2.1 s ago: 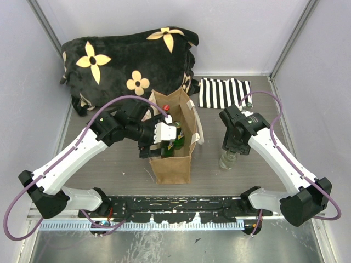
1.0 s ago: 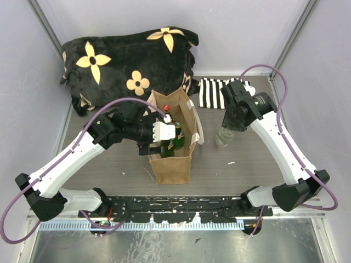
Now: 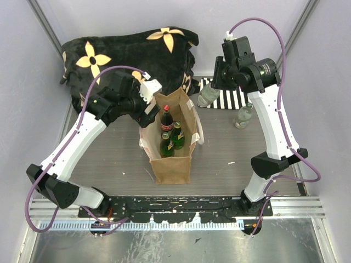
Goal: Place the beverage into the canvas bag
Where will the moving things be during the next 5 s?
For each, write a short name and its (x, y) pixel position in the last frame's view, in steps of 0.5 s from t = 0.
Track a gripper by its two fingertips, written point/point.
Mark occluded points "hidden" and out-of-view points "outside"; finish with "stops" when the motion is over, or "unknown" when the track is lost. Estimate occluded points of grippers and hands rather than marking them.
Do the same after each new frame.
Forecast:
clear glass bottle: (209, 94) (196, 90) (193, 92) (186, 105) (180, 125) (180, 138) (183, 143) (183, 145) (181, 146) stops
robot's left gripper: (142, 104)/(154, 119) (143, 106)/(155, 121) (145, 107)/(156, 122) (148, 110)/(157, 127) (150, 129)/(153, 150) (159, 139)/(158, 161) (160, 139)/(160, 161) stops
robot's right gripper: (212, 85)/(219, 86) (201, 81)/(208, 81) (200, 81)/(206, 81) (185, 102)/(192, 100) (184, 116)/(191, 114) (181, 128)/(187, 126) (182, 135)/(188, 132) (181, 138)/(186, 135) (177, 140)/(183, 138) (176, 143)/(181, 140) (175, 144)/(183, 140)

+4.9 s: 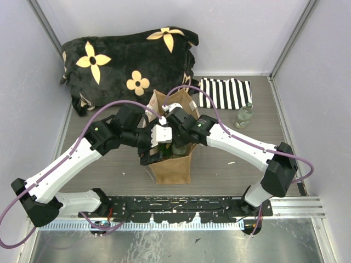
robot's left gripper: (162, 140)/(162, 161) (164, 139)/(163, 161) (171, 140)/(168, 162) (172, 131)/(170, 154) (160, 115)/(163, 137) (159, 147)/(156, 171) (165, 161)/(163, 171) (167, 174)/(167, 174) (169, 171)/(169, 171) stops
robot's right gripper: (176, 143)/(181, 140) (173, 142)/(182, 137) (174, 124)/(186, 121) (207, 104)/(219, 105) (226, 111)/(239, 113) (243, 116)/(255, 119) (249, 117)/(261, 120) (251, 115)/(263, 119) (246, 108)/(258, 112) (244, 109)/(255, 113) (244, 107)/(253, 110)

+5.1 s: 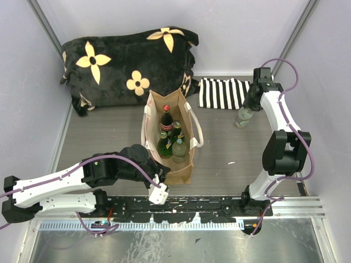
clear glass bottle: (244, 116) (245, 113) (241, 106) (223, 99) (200, 104) (198, 98) (182, 115) (175, 141) (173, 153) hidden hidden
robot's left gripper: (170, 170)/(170, 170) (170, 169)/(170, 169) (171, 169)/(171, 169) (171, 169)/(171, 169) (171, 169)/(171, 169) (172, 169)/(172, 169) (173, 169)/(173, 169) (173, 165)/(173, 165) (170, 156)/(168, 169) (156, 127)/(161, 151) (110, 111)/(130, 127)
robot's right gripper: (246, 108)/(251, 110) (246, 106)/(252, 108) (242, 99)/(249, 100) (225, 89)/(232, 89) (202, 96)/(209, 95) (205, 90)/(212, 89) (184, 107)/(191, 105) (172, 137)/(179, 133) (171, 148)/(177, 144) (169, 152)/(175, 149) (169, 156)/(175, 153)

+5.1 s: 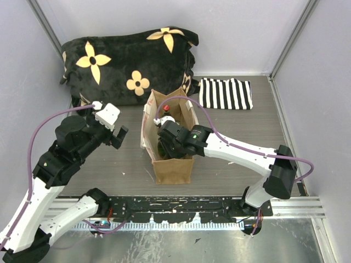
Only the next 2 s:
robot's left gripper: (108, 113)/(128, 128) (110, 120)/(130, 130) (116, 120)/(135, 131) (125, 120)/(142, 131) (134, 116)/(149, 127)
robot's right gripper: (169, 157)/(175, 153) (166, 155)/(171, 151) (162, 154)/(173, 148) (156, 137)/(172, 130) (190, 103)/(212, 104)

